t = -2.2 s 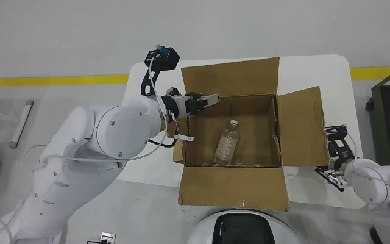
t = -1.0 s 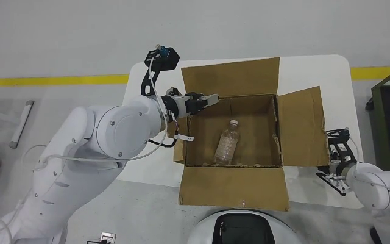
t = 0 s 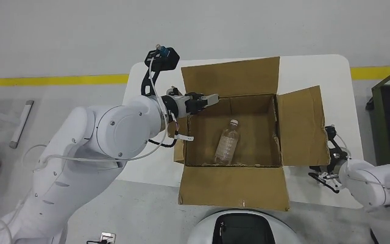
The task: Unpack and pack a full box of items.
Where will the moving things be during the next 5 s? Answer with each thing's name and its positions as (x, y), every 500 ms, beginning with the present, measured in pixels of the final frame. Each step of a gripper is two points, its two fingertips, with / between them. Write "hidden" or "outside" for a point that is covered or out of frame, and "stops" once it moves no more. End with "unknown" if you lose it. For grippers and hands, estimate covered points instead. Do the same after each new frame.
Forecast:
green-handled adjustable wrench: (325, 168) (324, 168) (323, 168) (323, 168) (323, 168) (323, 168) (323, 168) (323, 168) (333, 147) (337, 127) (317, 119)
robot's left gripper: (175, 98)/(220, 98) (175, 98)/(220, 98) (175, 98)/(220, 98) (175, 98)/(220, 98) (175, 98)/(220, 98) (175, 98)/(220, 98) (175, 98)/(220, 98) (175, 98)/(220, 98) (175, 98)/(220, 98) (162, 90)/(205, 86) (117, 93)/(157, 79)
robot's right gripper: (302, 160)/(321, 156) (312, 156)/(332, 155) (308, 157)/(327, 155) (309, 159)/(323, 158) (316, 158)/(317, 158) (312, 156)/(325, 155) (310, 162)/(326, 160) (312, 164)/(321, 163) (325, 152)/(326, 152) (357, 114)/(358, 114) (315, 117)/(316, 117)

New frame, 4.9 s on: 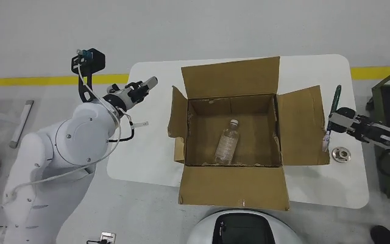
green-handled adjustable wrench: (332, 119) (264, 122) (225, 129) (213, 134) (209, 135) stops
round metal flange: (341, 155) (341, 155) hidden (341, 155) (341, 155) (341, 155) (341, 155) (341, 155) (342, 151) (347, 131) (353, 110)
robot's right gripper: (330, 117)/(330, 117) (257, 119)/(257, 119) (224, 125)/(224, 125) (208, 133)/(222, 134) (252, 115)/(277, 110) (333, 140)/(381, 135) (337, 151)/(361, 147) (336, 155)/(357, 152) (335, 154)/(355, 152) (335, 153)/(349, 152) (345, 133)/(352, 133)

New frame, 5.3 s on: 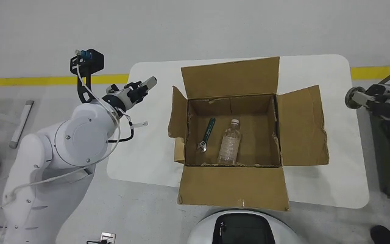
round metal flange: (356, 98) (267, 114) (250, 123) (251, 130) (252, 136) (252, 136) (252, 136) hidden hidden hidden hidden
robot's left gripper: (117, 94)/(157, 79) (117, 94)/(157, 79) (117, 94)/(157, 79) (117, 94)/(157, 79) (117, 94)/(157, 79) (117, 94)/(157, 79) (117, 94)/(157, 79) (118, 95)/(158, 81) (132, 109)/(148, 106) (179, 127)/(180, 127) (205, 138)/(205, 138)
robot's right gripper: (354, 95)/(362, 95) (257, 111)/(263, 108) (241, 129)/(246, 126) (233, 132)/(261, 119) (339, 65)/(353, 76) (307, 103)/(307, 103) (255, 138)/(255, 137) (261, 124)/(261, 124) (311, 77)/(311, 78) (292, 66)/(292, 66) (276, 61)/(276, 61)

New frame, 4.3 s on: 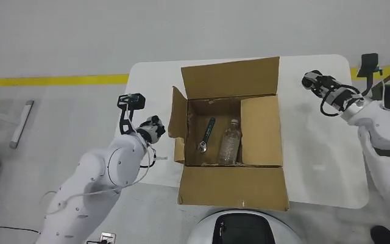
cardboard box: (232, 133) (232, 134) (233, 135) (233, 145) (233, 149) (233, 149) (234, 148) (234, 148) (234, 144) (235, 134) (235, 131)
robot's left gripper: (160, 122)/(161, 122) (199, 136)/(200, 136) (205, 135)/(206, 135) (168, 121)/(204, 130) (144, 134)/(180, 142) (140, 134)/(176, 147) (132, 155)/(160, 183) (152, 164)/(175, 198) (161, 154)/(186, 189) (162, 133)/(194, 163) (162, 122)/(197, 144)
robot's right gripper: (305, 73)/(305, 73) (281, 60)/(281, 60) (269, 63)/(269, 63) (267, 77)/(267, 77) (259, 98)/(259, 98) (253, 106)/(253, 106) (253, 106)/(253, 106) (250, 107)/(250, 107) (251, 106)/(251, 106) (269, 80)/(269, 80) (254, 102)/(254, 102)

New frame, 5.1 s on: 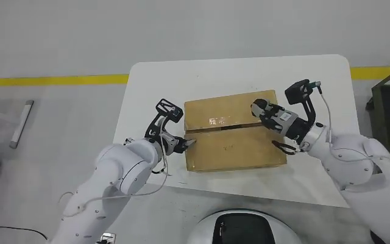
clear tape strip: hidden hidden (179, 146) (179, 146) (178, 145) (179, 141) (181, 135) (183, 129) (190, 129) (199, 129) (208, 130)
robot's left gripper: (162, 122)/(196, 143) (159, 122)/(193, 142) (140, 125)/(178, 139) (135, 137)/(172, 146) (153, 140)/(186, 157) (152, 132)/(187, 144) (147, 126)/(184, 135) (149, 117)/(188, 126) (158, 110)/(197, 124) (175, 111)/(213, 128) (188, 109)/(226, 127)
robot's right gripper: (250, 106)/(250, 106) (238, 116)/(238, 116) (235, 117)/(235, 117) (236, 117)/(236, 117) (237, 117)/(237, 117) (236, 117)/(236, 116) (234, 117)/(235, 117) (233, 118)/(234, 118) (248, 105)/(248, 105) (285, 99)/(285, 99) (302, 102)/(302, 102)

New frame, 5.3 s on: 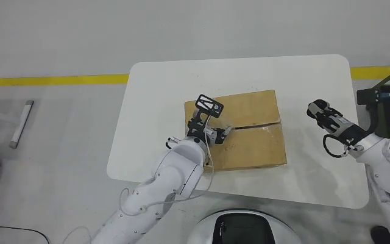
clear tape strip: (213, 131) (222, 131) (230, 131) stops
robot's left gripper: (195, 110)/(232, 130) (207, 108)/(245, 129) (226, 105)/(262, 131) (244, 99)/(280, 129) (193, 91)/(238, 108) (94, 114)/(145, 111) (87, 117)/(138, 112) stops
robot's right gripper: (308, 104)/(308, 104) (321, 107)/(321, 107) (339, 109)/(339, 109) (353, 114)/(353, 114) (324, 110)/(324, 110) (232, 126)/(233, 125) (190, 129)/(191, 129) (204, 129)/(204, 129) (220, 124)/(220, 124) (249, 117)/(249, 116) (279, 112)/(279, 112)

